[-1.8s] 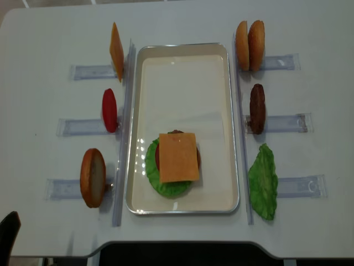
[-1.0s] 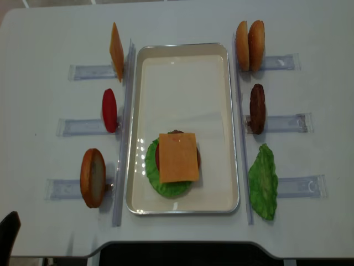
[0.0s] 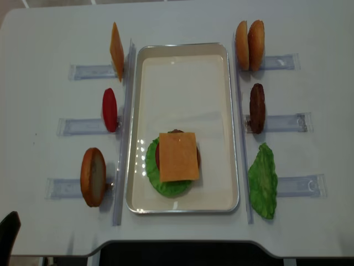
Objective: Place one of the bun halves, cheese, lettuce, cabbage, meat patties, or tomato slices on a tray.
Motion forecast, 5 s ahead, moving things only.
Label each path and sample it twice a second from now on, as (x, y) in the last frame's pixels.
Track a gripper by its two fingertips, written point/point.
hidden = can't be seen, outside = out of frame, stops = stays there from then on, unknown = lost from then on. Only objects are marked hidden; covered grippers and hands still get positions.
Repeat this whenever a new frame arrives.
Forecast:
right gripper: outside outside outside outside outside outside outside (267, 1)/(289, 0) (253, 2)/(275, 0) (238, 8)/(260, 4) (230, 22)/(253, 16)

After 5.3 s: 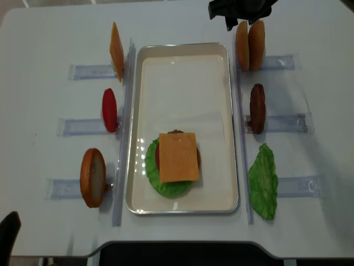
sesame top bun half: (242, 46) (242, 46) (242, 46) (242, 46) (242, 46) (242, 47) (243, 48) (244, 49) (238, 44) (232, 39) (226, 34)
right gripper: (228, 30)/(251, 24) (233, 34)/(254, 29) (232, 32)/(253, 28) (230, 33)/(251, 29) (228, 34)/(249, 31) (231, 41)/(250, 36) (235, 43)/(249, 40) (236, 45)/(249, 41) (231, 38)/(244, 34) (225, 29)/(239, 26) (220, 21)/(234, 18)

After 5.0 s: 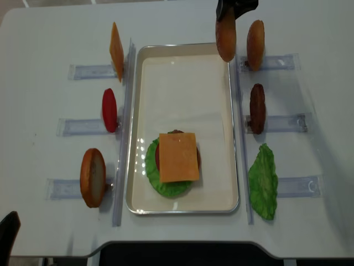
sesame top bun half: (226, 34) (210, 38) (194, 53) (166, 102) (152, 127) (148, 142) (160, 130) (167, 133) (169, 132) (170, 139) (171, 143)
right gripper: (219, 21)/(233, 18) (204, 20)/(218, 21) (189, 31)/(202, 34) (166, 82)/(178, 88) (149, 110)/(162, 114) (146, 124)/(158, 127) (159, 113)/(171, 117) (167, 117)/(178, 121) (170, 115)/(181, 120) (170, 121)/(181, 126) (171, 125)/(182, 129)

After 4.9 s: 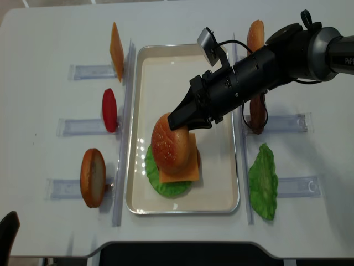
sesame top bun half: (170, 143) (171, 144) (172, 147) (172, 148) (172, 148) (174, 147) (175, 148) stops
right gripper: (170, 125)/(181, 129) (171, 125)/(182, 130) (171, 129)/(182, 134) (171, 129)/(182, 134) (170, 126)/(184, 133) (170, 120)/(187, 131) (174, 118)/(191, 128) (185, 109)/(202, 114) (209, 77)/(230, 77) (249, 58)/(274, 54) (314, 51)/(340, 53)

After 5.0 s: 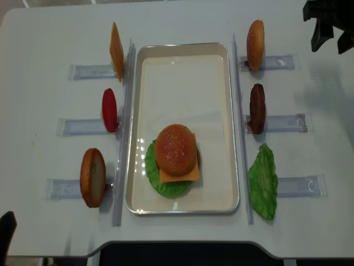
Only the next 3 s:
right gripper: (314, 51)/(340, 53) (329, 50)/(353, 53) outside outside outside outside outside

